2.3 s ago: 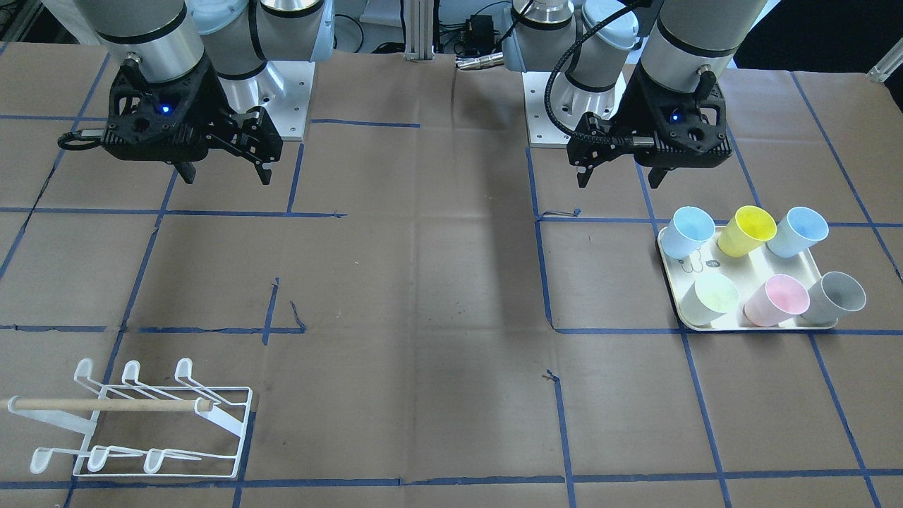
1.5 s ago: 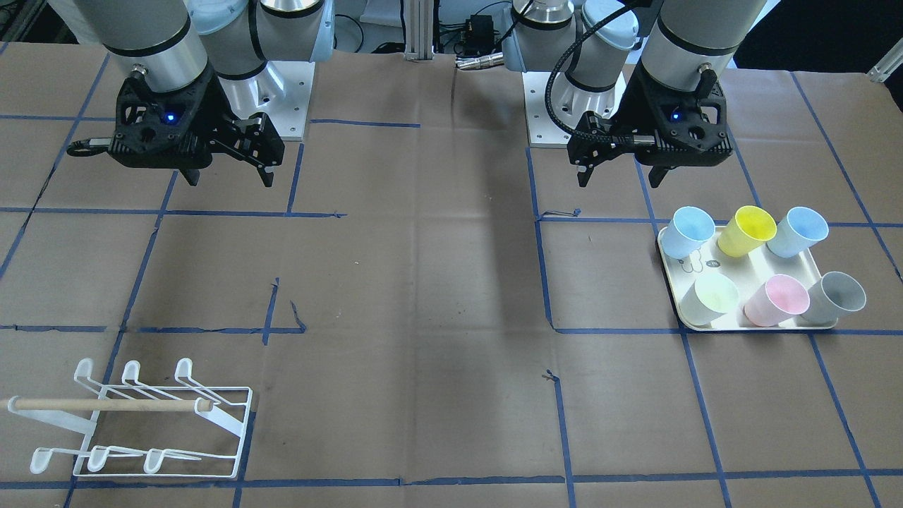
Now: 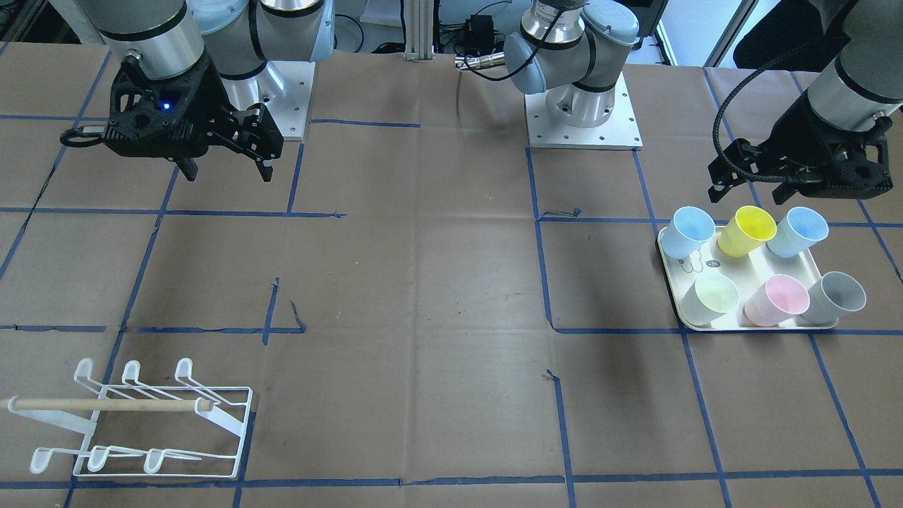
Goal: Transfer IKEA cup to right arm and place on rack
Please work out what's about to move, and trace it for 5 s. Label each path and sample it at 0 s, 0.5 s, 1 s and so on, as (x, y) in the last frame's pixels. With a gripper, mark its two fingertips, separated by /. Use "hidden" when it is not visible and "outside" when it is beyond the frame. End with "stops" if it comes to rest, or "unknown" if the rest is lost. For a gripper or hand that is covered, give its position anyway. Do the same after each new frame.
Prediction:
white cup: (708, 298) (708, 298) (708, 298) (708, 298) (708, 298) (708, 298) (715, 292) (728, 281) (693, 283) (617, 265) (560, 253)
robot's left gripper: (771, 198)/(712, 197) (764, 234)/(709, 233) (741, 280)/(690, 280) (723, 295)/(675, 295) (716, 295)/(671, 295) (696, 295)/(685, 295) (702, 284)/(701, 284) (726, 261)/(725, 261) (661, 266)/(660, 266) (587, 237)/(586, 237) (546, 214)/(545, 213)
robot's right gripper: (267, 176)/(200, 175) (307, 198)/(244, 205) (371, 186)/(320, 203) (398, 176)/(355, 199) (389, 179)/(363, 212) (383, 154)/(370, 193) (374, 157)/(363, 195) (358, 161)/(352, 198) (341, 156)/(340, 197) (342, 175)/(342, 210) (337, 189)/(338, 219)

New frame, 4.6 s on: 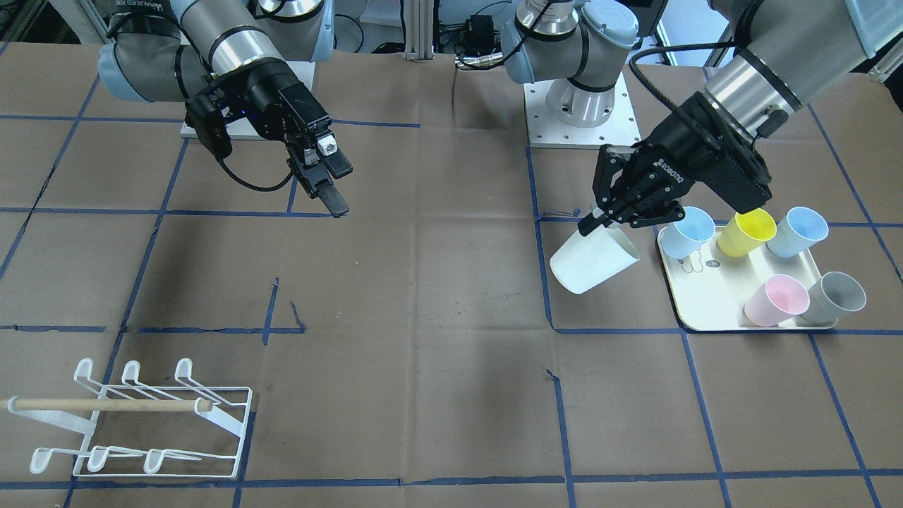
white cup: (594, 258) (545, 251) (503, 233) (463, 213) (441, 201) (436, 197) (431, 193) stops
robot's left gripper: (569, 225)/(568, 224) (534, 217)/(533, 216) (488, 211)/(487, 210) (456, 191)/(455, 190) (428, 175)/(427, 174) stops
robot's right gripper: (341, 179)/(341, 213) (333, 198)/(337, 224) (335, 212)/(347, 225) (357, 220)/(368, 225) (375, 225)/(381, 225) (378, 233)/(383, 226) (375, 208)/(380, 200) (379, 190)/(382, 183) (400, 190)/(398, 181) (411, 204)/(407, 193) (419, 215)/(414, 202)

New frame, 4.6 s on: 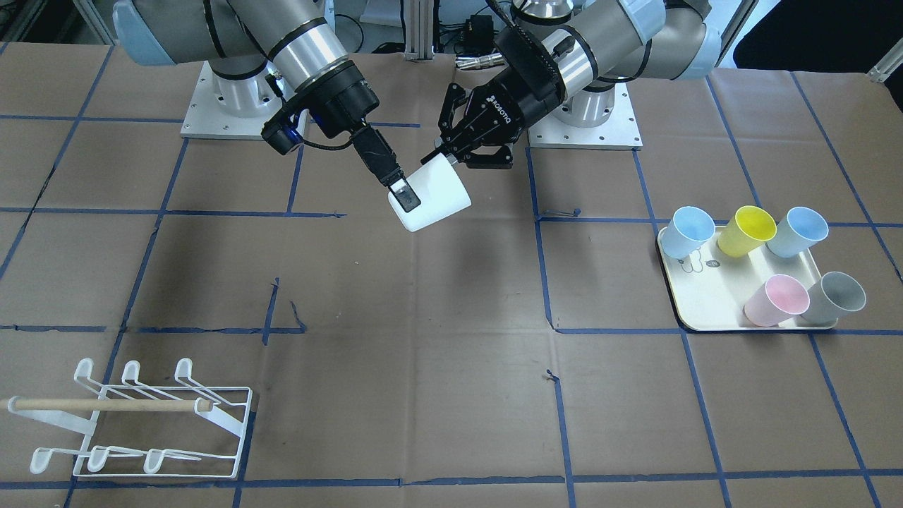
white cup: (429, 192) (429, 192) (429, 192) (428, 194) (426, 197) (423, 201) (389, 230) (301, 302) (207, 380) (113, 457) (114, 471)
robot's left gripper: (424, 169)/(423, 168) (424, 169)/(423, 167) (424, 168)/(423, 167) (424, 167)/(423, 165) (435, 181)/(417, 156) (505, 209)/(459, 157) (580, 239)/(528, 193) (661, 271)/(606, 254) (678, 216)/(620, 219) (674, 161)/(612, 166) (690, 150)/(626, 150)
robot's right gripper: (413, 207)/(408, 196) (422, 217)/(415, 204) (426, 218)/(420, 207) (429, 217)/(424, 208) (430, 216)/(424, 208) (419, 228)/(415, 221) (367, 273)/(364, 267) (295, 343)/(281, 339) (190, 420)/(155, 418) (125, 484)/(67, 488) (134, 490)/(78, 493)

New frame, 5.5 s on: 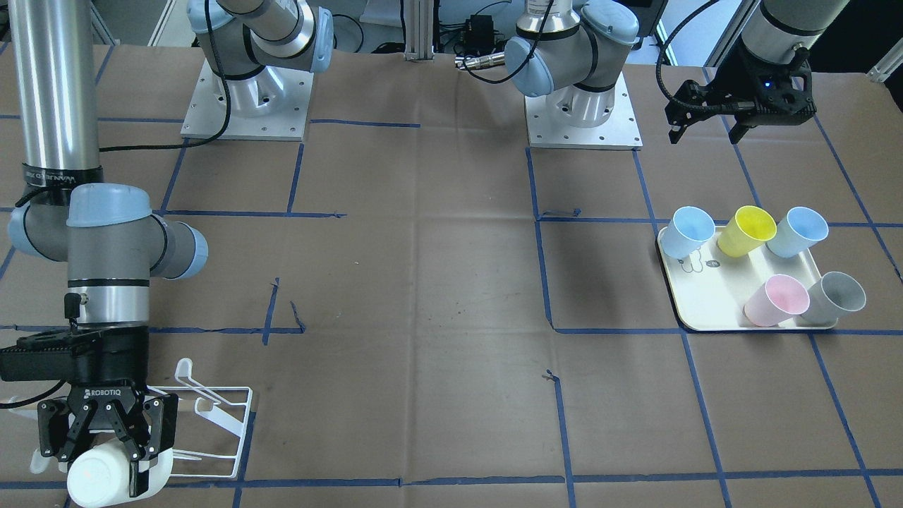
white cup: (120, 471) (136, 472) (152, 473) (166, 474) stops
light blue cup: (687, 233) (687, 233) (687, 233) (687, 233) (687, 233) (689, 233) (719, 230) (750, 228) (724, 253) (679, 288) (594, 304)
robot's left gripper: (726, 141)/(671, 140) (724, 159)/(674, 158) (713, 196)/(666, 196) (702, 215)/(657, 215) (692, 226)/(654, 226) (683, 227)/(667, 227) (690, 228)/(689, 228) (727, 215)/(725, 215) (722, 232)/(721, 231) (663, 262)/(661, 260) (576, 284)/(575, 282)
robot's right gripper: (134, 491)/(81, 492) (146, 485)/(94, 485) (172, 475)/(99, 476) (163, 471)/(87, 473) (128, 432)/(38, 437) (183, 321)/(103, 335) (264, 228)/(214, 258) (294, 210)/(278, 242) (298, 212)/(299, 245) (290, 222)/(309, 248) (291, 238)/(311, 258)

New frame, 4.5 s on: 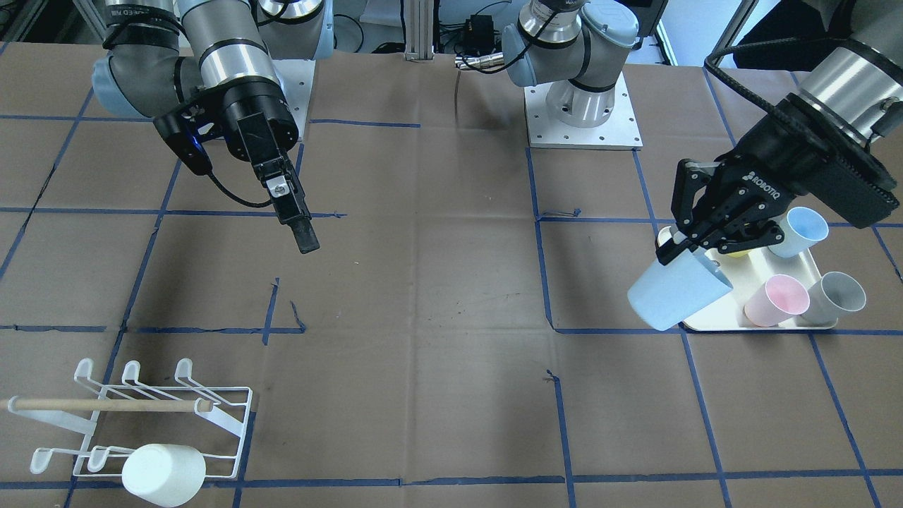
light blue cup: (679, 288) (594, 304) (518, 313) (472, 294) (444, 272) stops
robot's left gripper: (662, 262)/(661, 261) (576, 284)/(574, 282) (502, 277)/(500, 275) (453, 277)/(452, 275) (434, 244)/(432, 243) stops
robot's right gripper: (290, 222)/(309, 248) (291, 238)/(311, 258) (328, 249)/(346, 256) (351, 254)/(367, 254) (373, 262)/(384, 259) (399, 267)/(404, 263) (420, 275)/(421, 269) (423, 278)/(424, 272) (430, 278)/(429, 273) (438, 283)/(435, 277) (442, 285)/(437, 281)

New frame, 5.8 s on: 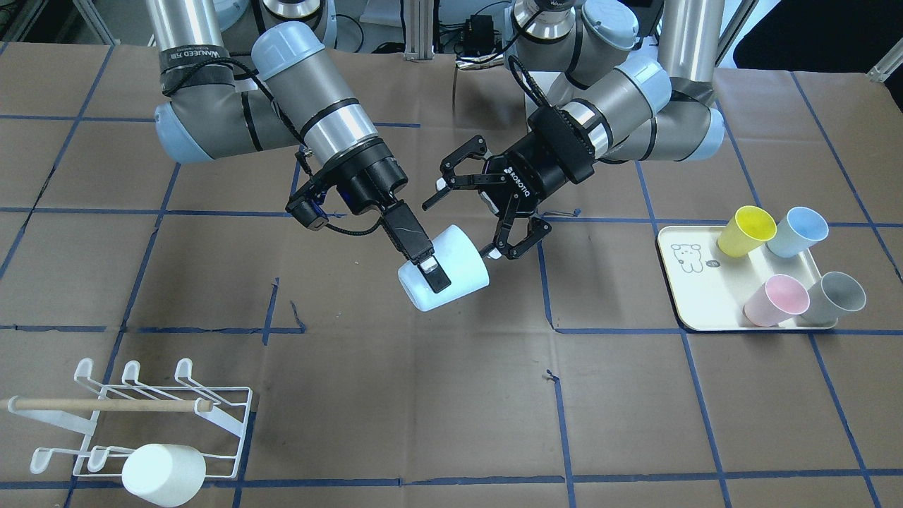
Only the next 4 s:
light blue cup: (443, 268) (382, 299) (321, 330) (255, 363) (150, 409) (44, 455) (20, 467) (22, 468) (57, 456)
robot's left gripper: (459, 261)/(423, 214) (522, 267)/(478, 209) (575, 299)/(531, 244) (639, 367)/(584, 342) (644, 325)/(582, 325) (645, 246)/(582, 250) (645, 204)/(583, 208) (651, 195)/(589, 201) (648, 195)/(586, 199)
robot's right gripper: (441, 285)/(436, 282) (432, 291)/(429, 288) (344, 341)/(341, 340) (216, 393)/(201, 396) (94, 452)/(55, 455) (13, 481)/outside (9, 489)/outside (24, 486)/outside (44, 476)/outside

